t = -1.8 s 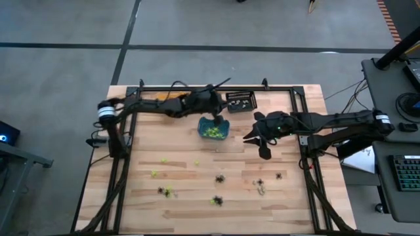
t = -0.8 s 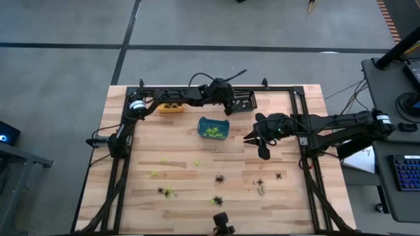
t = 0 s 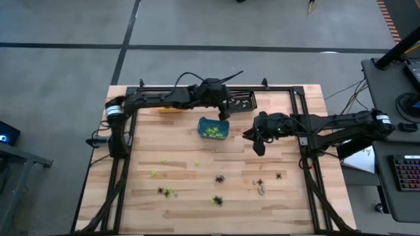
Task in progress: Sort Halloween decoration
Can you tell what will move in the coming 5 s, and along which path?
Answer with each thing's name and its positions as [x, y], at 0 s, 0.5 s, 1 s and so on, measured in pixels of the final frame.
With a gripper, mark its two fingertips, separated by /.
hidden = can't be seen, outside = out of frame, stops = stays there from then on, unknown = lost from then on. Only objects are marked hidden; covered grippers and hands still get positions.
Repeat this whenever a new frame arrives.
robot's left gripper: [232, 98]/[233, 102] [213, 114]/[214, 119] [195, 116]/[196, 120] [188, 118]/[189, 123] [187, 121]/[188, 125] stops
robot's right gripper: [243, 137]/[243, 135] [237, 141]/[238, 139] [224, 142]/[224, 140] [219, 145]/[220, 144] [223, 152]/[224, 151] [230, 175]/[229, 173] [224, 180]/[223, 174] [224, 180]/[223, 174] [224, 178]/[224, 173] [224, 177]/[224, 173] [225, 174]/[225, 174]

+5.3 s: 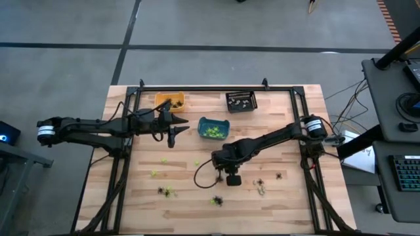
green toy spider: [197, 163] [197, 163] [197, 163] [197, 163] [197, 163] [197, 163] [197, 163] [197, 163] [197, 160] [197, 158] [201, 146]
robot's left gripper: [188, 122]/[189, 127] [189, 121]/[190, 126] [190, 118]/[191, 123] [193, 121]/[194, 125] [194, 125]/[195, 129] [196, 152]/[196, 157] [197, 159]/[197, 163] [197, 159]/[197, 163] [197, 160]/[197, 160] [197, 156]/[197, 156] [199, 146]/[199, 146]
robot's right gripper: [227, 170]/[227, 170] [233, 134]/[233, 134] [243, 97]/[243, 97] [242, 96]/[244, 93] [239, 96]/[241, 92] [233, 100]/[235, 96] [236, 107]/[237, 103] [236, 109]/[238, 106] [236, 110]/[237, 106] stops

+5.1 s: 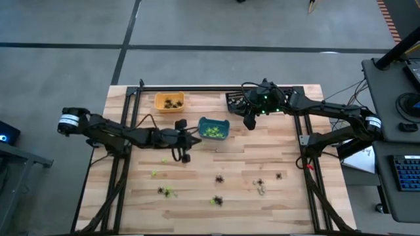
green toy spider: [202, 142] [208, 135] [213, 131] stops
robot's left gripper: [201, 140]/[201, 140] [215, 120]/[215, 120] [218, 122]/[218, 122] [216, 122]/[216, 124] [214, 121]/[214, 125] [207, 116]/[207, 120] [203, 115]/[203, 119] [203, 115]/[204, 119] [203, 115]/[204, 119] [203, 115]/[204, 119] [199, 104]/[201, 108]
robot's right gripper: [235, 113]/[236, 109] [235, 113]/[237, 110] [236, 114]/[237, 111] [237, 116]/[238, 112] [235, 126]/[237, 123] [247, 153]/[249, 151] [271, 170]/[275, 168] [277, 178]/[281, 175] [277, 177]/[280, 174] [277, 176]/[277, 176] [271, 170]/[271, 170]

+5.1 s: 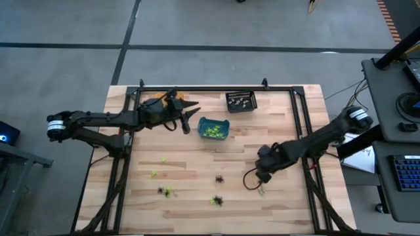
small black toy spider: hidden hidden hidden [199, 97] [186, 97] [172, 96] [170, 99] [169, 101] stops
robot's left gripper: [199, 103]/[200, 107] [188, 99]/[190, 103] [178, 99]/[180, 103] [171, 103]/[173, 106] [170, 103]/[171, 107] [170, 104]/[171, 108] [171, 105]/[172, 108] [172, 109]/[174, 112] [181, 117]/[182, 121] [187, 118]/[188, 121] [187, 118]/[188, 121]
robot's right gripper: [269, 168]/[269, 168] [241, 146]/[241, 146] [214, 113]/[214, 113] [197, 93]/[197, 93] [177, 90]/[177, 90] [172, 95]/[172, 95] [172, 98]/[174, 95] [195, 111]/[196, 108] [218, 139]/[218, 137] [227, 155]/[226, 150] [219, 155]/[218, 148]

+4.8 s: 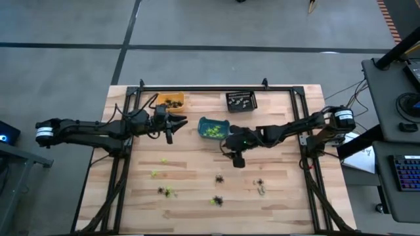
grey toy ring: [216, 151] [216, 151] [216, 151] hidden hidden hidden hidden hidden hidden hidden [238, 102]
robot's left gripper: [187, 118]/[188, 121] [187, 118]/[188, 121] [187, 119]/[188, 122] [187, 119]/[188, 122] [187, 119]/[188, 122] [187, 119]/[188, 122] [187, 119]/[188, 122] [187, 118]/[188, 122] [187, 118]/[188, 121] [186, 123]/[187, 126] [170, 138]/[172, 140]
robot's right gripper: [223, 154]/[222, 147] [216, 154]/[216, 147] [218, 153]/[218, 146] [216, 155]/[217, 148] [216, 154]/[217, 151] [217, 153]/[217, 153] [216, 147]/[216, 147] [237, 106]/[238, 106] [245, 99]/[245, 99] [239, 102]/[240, 101] [234, 114]/[234, 112]

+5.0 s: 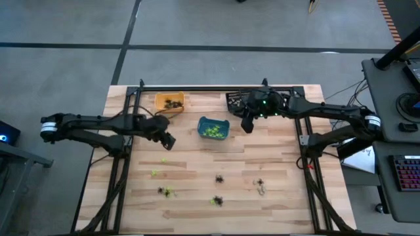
green toy spider: [164, 160] hidden hidden hidden hidden hidden hidden [216, 128] [216, 128] stops
robot's left gripper: [170, 138]/[172, 140] [166, 154]/[168, 157] [161, 157]/[165, 160] [164, 159]/[167, 162] [167, 160]/[167, 160] [190, 153]/[190, 153] [217, 137]/[217, 137] [216, 125]/[216, 126] [216, 124]/[216, 126] [218, 122]/[218, 124] [219, 121]/[219, 124]
robot's right gripper: [234, 114]/[234, 112] [232, 119]/[233, 117] [233, 121]/[233, 119] [233, 122]/[233, 120] [233, 122]/[233, 120] [233, 122]/[234, 120] [235, 134]/[235, 132] [235, 144]/[236, 142] [244, 153]/[244, 151] [246, 167]/[247, 165] [254, 181]/[256, 180]

